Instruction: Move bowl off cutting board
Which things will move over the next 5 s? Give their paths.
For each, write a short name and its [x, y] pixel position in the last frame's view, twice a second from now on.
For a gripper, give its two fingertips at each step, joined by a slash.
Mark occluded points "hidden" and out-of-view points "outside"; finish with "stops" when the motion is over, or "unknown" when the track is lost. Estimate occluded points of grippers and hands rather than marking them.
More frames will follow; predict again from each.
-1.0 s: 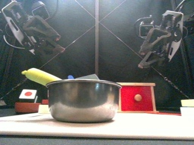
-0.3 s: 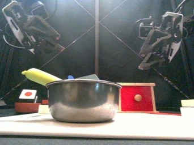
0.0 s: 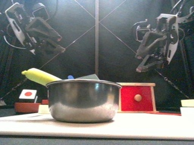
metal bowl: [84, 100] [84, 100] [84, 100] [90, 96] [96, 92] [106, 84] [135, 78] [166, 91] [180, 101] [182, 105] [182, 106]
yellow-green toy vegetable: [48, 80] [48, 80] [48, 80] [52, 71] [55, 62] [67, 53] [111, 56] [152, 79] [170, 92] [171, 96] [170, 96]
left gripper: [61, 38]/[65, 50] [61, 41]/[64, 53] [56, 41]/[60, 53] [54, 43]/[58, 54] [52, 45]/[56, 56] [51, 46]/[55, 57] [52, 48]/[56, 58] [54, 50]/[57, 60] [54, 52]/[56, 62] [54, 54]/[56, 63] [55, 54]/[57, 63]
right gripper: [137, 57]/[137, 70] [115, 70]/[121, 85] [105, 82]/[117, 100] [108, 81]/[120, 97] [111, 80]/[124, 95] [119, 76]/[129, 88] [144, 73]/[149, 78] [174, 84]/[178, 87] [188, 93]/[191, 95] [190, 97]/[193, 99] [187, 94]/[193, 96]

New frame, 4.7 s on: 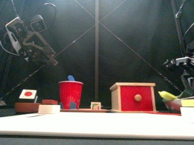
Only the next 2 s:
left gripper: [55, 54]/[57, 63] [55, 54]/[57, 63] [55, 54]/[57, 64] [59, 46]/[61, 55] [62, 38]/[64, 49]
right gripper: [190, 98]/[193, 100] [185, 91]/[192, 94] [181, 84]/[190, 89] [157, 56]/[159, 63] [138, 33]/[135, 43]

